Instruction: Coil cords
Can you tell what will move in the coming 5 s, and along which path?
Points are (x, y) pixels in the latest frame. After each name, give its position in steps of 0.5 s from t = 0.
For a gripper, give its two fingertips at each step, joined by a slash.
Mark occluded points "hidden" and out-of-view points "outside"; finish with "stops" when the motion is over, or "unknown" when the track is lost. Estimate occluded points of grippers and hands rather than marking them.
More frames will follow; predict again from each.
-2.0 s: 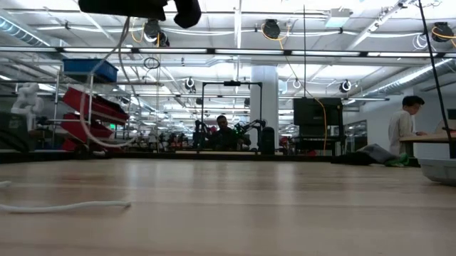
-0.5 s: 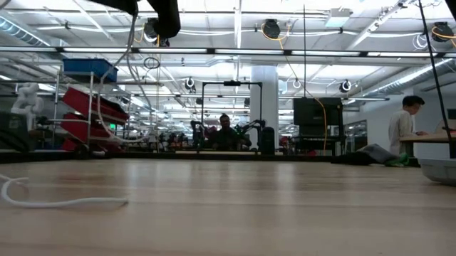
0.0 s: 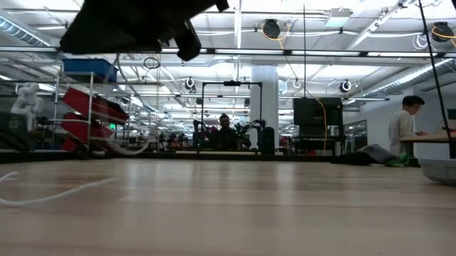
white cord: (89, 142) (71, 183) (66, 182) (74, 156) (80, 142) (108, 124) (152, 146) (205, 147) (261, 141) (286, 141) (191, 157)
right gripper: (61, 48)/(64, 41) (173, 120)/(179, 118) outside outside outside outside (210, 112)/(215, 112) (246, 95)/(251, 96) (290, 74)/(296, 75) (326, 57)/(331, 58) outside

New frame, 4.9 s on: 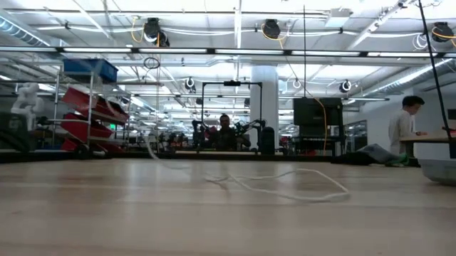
white cord: (207, 164) (156, 146) (139, 146) (148, 149) (158, 153) (167, 156) (195, 155) (223, 154) (239, 152) (203, 147) (192, 146)

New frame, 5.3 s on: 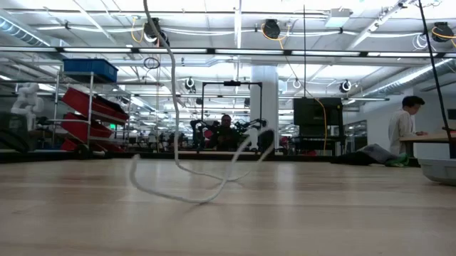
white cord: (196, 146) (196, 146) (146, 146) (139, 146) (139, 146) (131, 146) (128, 146) (125, 149) (150, 144) (165, 142) (167, 142)

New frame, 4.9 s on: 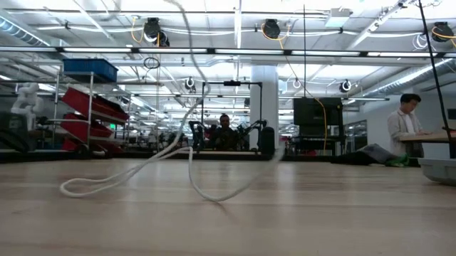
white cord: (167, 142) (164, 142) (179, 147) (196, 154) (199, 162) (162, 158) (153, 153) (153, 148) (153, 143) (147, 146) (140, 150)

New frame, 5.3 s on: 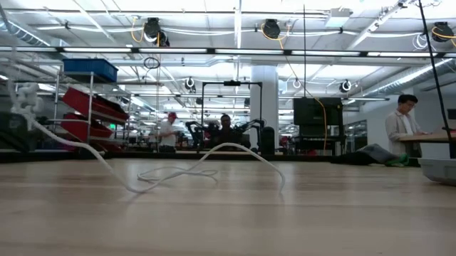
white cord: (135, 153) (154, 138) (182, 124) (178, 122) (175, 120) (175, 118) (170, 123) (159, 127) (148, 137) stops

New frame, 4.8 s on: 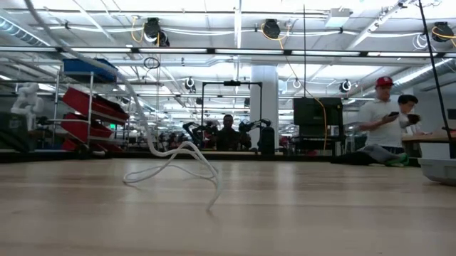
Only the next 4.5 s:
white cord: (150, 139) (150, 135) (150, 132) (150, 133) (151, 135) (153, 139) (135, 124) (328, 124) (235, 79) (205, 39)
right gripper: outside outside (100, 0)/(71, 0) (80, 17)/(48, 1) (64, 24)/(26, 8) (66, 16)/(53, 6) outside outside outside outside

